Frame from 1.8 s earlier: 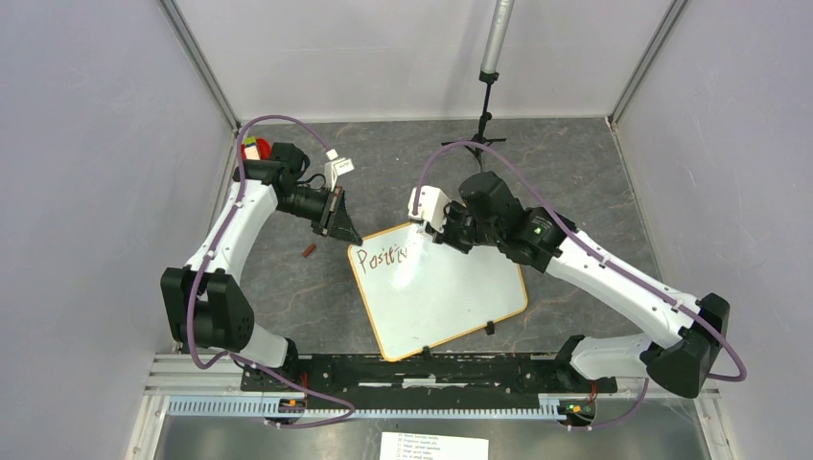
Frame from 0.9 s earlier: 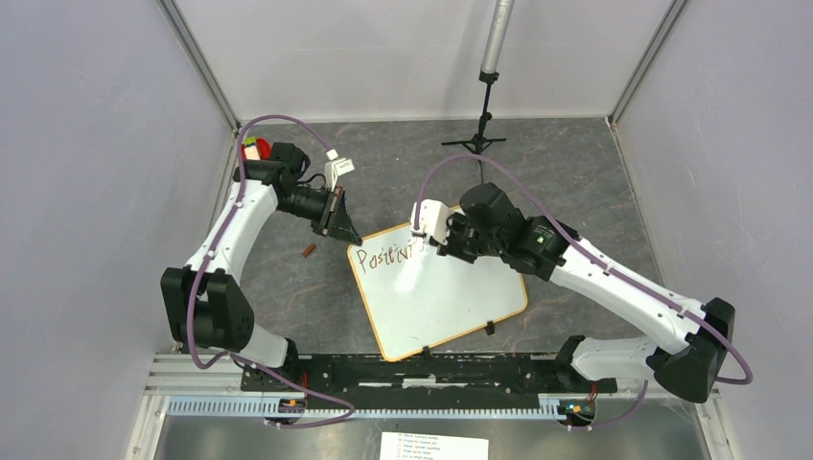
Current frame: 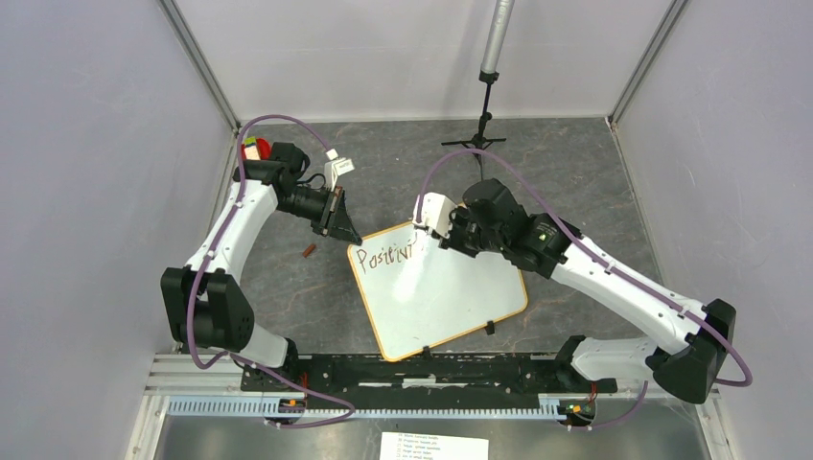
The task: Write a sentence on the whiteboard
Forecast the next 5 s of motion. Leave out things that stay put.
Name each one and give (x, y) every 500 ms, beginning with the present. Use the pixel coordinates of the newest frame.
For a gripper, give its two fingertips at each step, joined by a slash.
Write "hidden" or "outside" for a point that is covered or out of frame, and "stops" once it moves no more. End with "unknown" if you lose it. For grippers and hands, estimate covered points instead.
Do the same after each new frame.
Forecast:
whiteboard marker: (440, 240) (441, 243) (441, 248) (440, 255) (436, 262) (450, 243) (470, 229) (470, 233) (466, 231) (464, 239) (464, 249)
robot's right gripper: (445, 234)/(446, 232) (446, 243)/(447, 241) (449, 230)/(450, 228) (449, 237)/(449, 235) (441, 263)/(442, 261) (446, 244)/(446, 242) (467, 231)/(468, 229) (468, 234)/(469, 232) (461, 230)/(462, 229) (461, 227)/(461, 225) (460, 248)/(460, 246)

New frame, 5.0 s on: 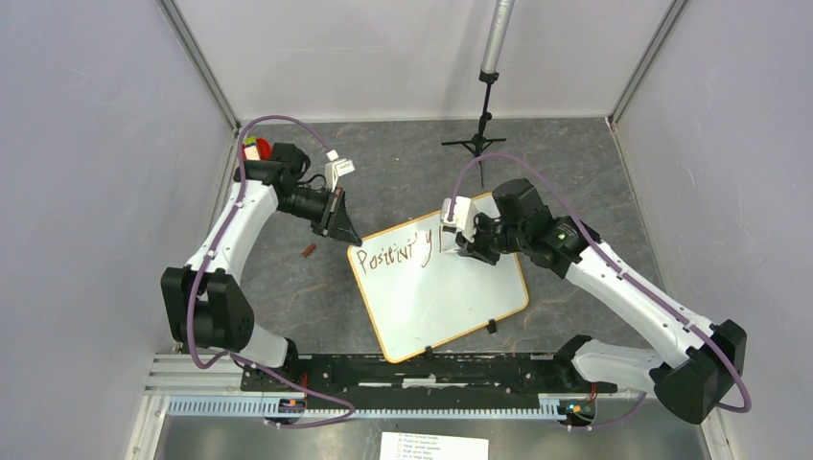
whiteboard marker: (464, 250) (464, 239) (465, 239) (463, 249) (468, 241) (466, 238) (470, 240) (470, 243) (471, 236) stops
robot's right gripper: (460, 249)/(460, 247) (461, 238)/(462, 237) (464, 236)/(465, 234) (459, 247)/(459, 245) (463, 243)/(464, 241) (465, 236)/(465, 234) (469, 240)/(469, 238) (469, 243)/(470, 241) (473, 233)/(473, 231) stops

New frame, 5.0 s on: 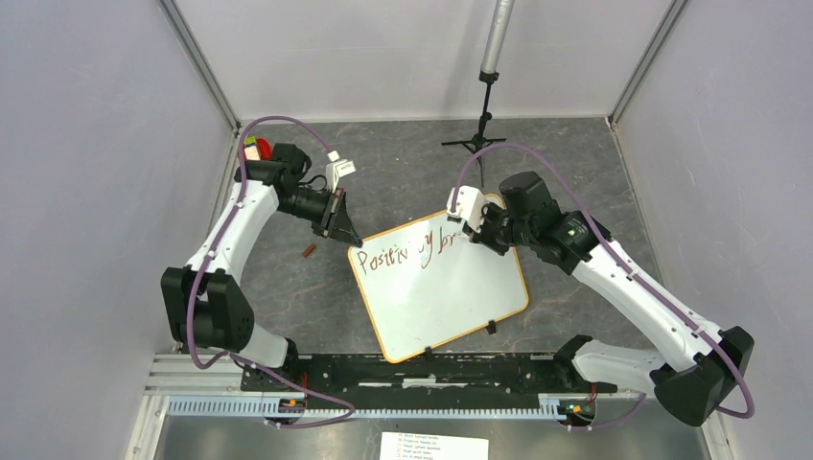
robot's right gripper: (472, 236)/(473, 234) (476, 233)/(476, 231) (475, 229)/(476, 227) (472, 232)/(472, 230) (477, 237)/(477, 236) (478, 234)/(479, 232) (483, 230)/(484, 228) (480, 228)/(481, 226) (478, 232)/(478, 230) (483, 238)/(483, 236) (490, 227)/(491, 225)

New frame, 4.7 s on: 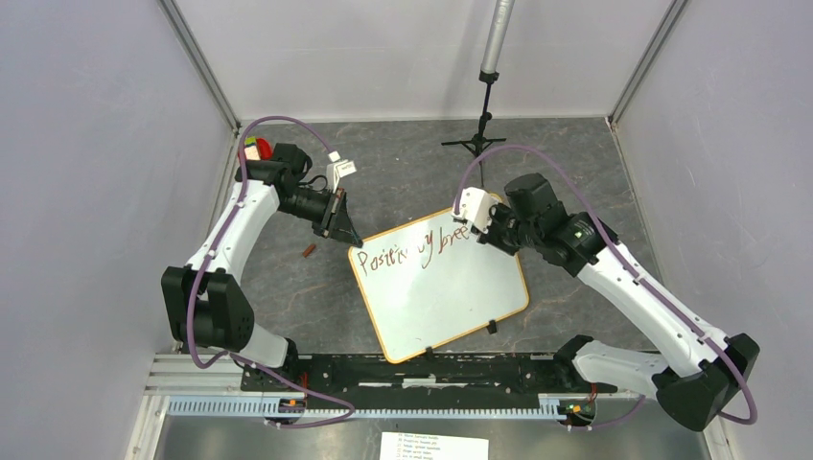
whiteboard marker: (481, 236) (489, 232) (495, 227) (494, 227) (492, 227) (489, 230) (491, 232) (490, 220) (492, 227) (496, 229) (496, 221)
robot's right gripper: (485, 234)/(486, 232) (496, 223)/(497, 221) (490, 226)/(491, 225) (491, 226)/(492, 225) (487, 227)/(487, 226) (486, 233)/(486, 231) (491, 233)/(491, 231) (489, 213)/(490, 211) (491, 228)/(491, 227) (497, 232)/(498, 230) (497, 220)/(498, 218)

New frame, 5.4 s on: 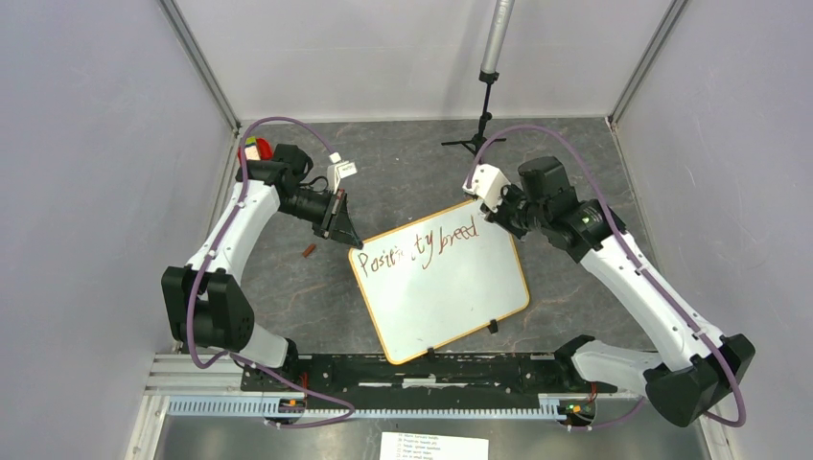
whiteboard marker: (493, 219) (491, 223) (492, 229) (489, 238) (470, 256) (449, 277) (431, 294) (420, 301) (421, 305) (424, 316) (418, 315)
robot's right gripper: (495, 216)/(496, 215) (491, 220)/(491, 219) (498, 226)/(499, 224) (492, 237)/(493, 236) (474, 248)/(475, 246) (445, 280)/(445, 278) (428, 295)/(428, 293) (430, 290)/(430, 288) (432, 290)/(431, 288) (433, 308)/(432, 306) (422, 302)/(422, 300)

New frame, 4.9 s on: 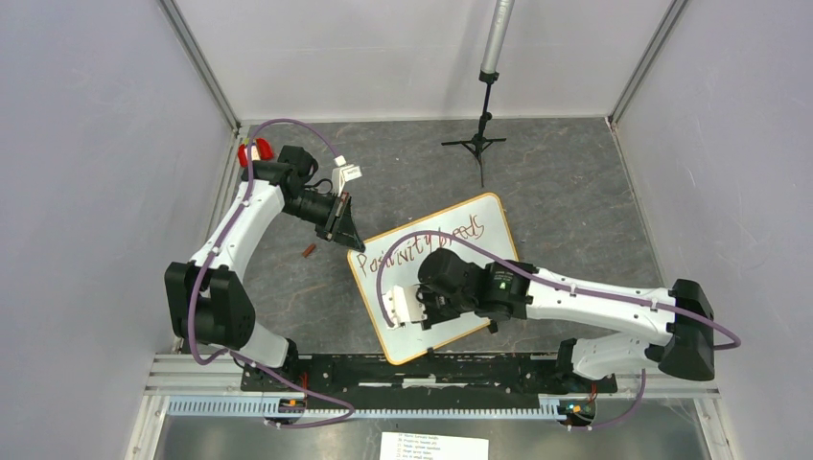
whiteboard marker: (418, 318) (418, 301) (424, 301) (433, 309) (429, 306) (431, 310) (433, 311) (429, 305) (429, 302) (436, 301) (447, 295)
robot's right gripper: (424, 306)/(424, 304) (428, 285)/(428, 284) (431, 288)/(431, 286) (440, 294)/(440, 292) (439, 291)/(439, 289) (438, 297)/(438, 295) (445, 296)/(445, 294) (443, 287)/(443, 286) (439, 290)/(438, 288) (446, 284)/(446, 282) (453, 285)/(453, 283)

